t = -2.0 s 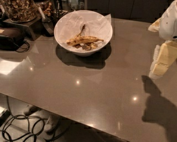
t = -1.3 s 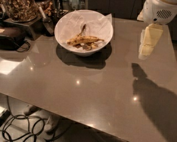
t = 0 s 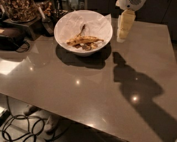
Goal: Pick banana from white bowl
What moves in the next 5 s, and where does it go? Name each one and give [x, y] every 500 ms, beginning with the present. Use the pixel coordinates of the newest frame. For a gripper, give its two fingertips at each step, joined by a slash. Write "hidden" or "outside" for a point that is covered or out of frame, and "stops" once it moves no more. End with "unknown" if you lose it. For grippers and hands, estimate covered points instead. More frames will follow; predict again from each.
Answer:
robot gripper: [121, 41]/[117, 5] [118, 39]/[114, 3] [109, 36]/[104, 3] [100, 35]/[95, 6] [93, 37]/[90, 15] [89, 37]/[87, 23] [86, 39]/[84, 27] [85, 43]/[82, 30] [85, 45]/[83, 35] [85, 42]/[84, 35] [86, 39]/[85, 34]

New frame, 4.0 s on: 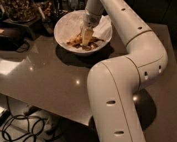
spotted ripe banana: [84, 40] [84, 39] [84, 38] [84, 36] [82, 35] [80, 33] [77, 30] [75, 28] [73, 28] [70, 28] [68, 28]
robot gripper: [85, 45]/[83, 35] [85, 42]/[84, 35] [86, 39]/[85, 34] [84, 38]/[83, 32] [83, 36]/[81, 30] [81, 33]/[80, 28] [78, 31]/[77, 26] [77, 28]/[75, 24] [74, 28]/[72, 23] [70, 26]/[68, 23] [67, 26]/[65, 22]

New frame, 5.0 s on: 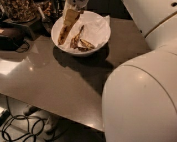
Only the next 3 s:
spotted ripe banana: [68, 28] [68, 27] [66, 24] [65, 24] [63, 29] [62, 35] [64, 37]
robot gripper: [67, 26]/[65, 22] [66, 24]/[65, 21] [66, 20]/[64, 17] [64, 21]/[63, 17] [62, 26]/[61, 22] [62, 31]/[61, 27] [64, 34]/[62, 29]

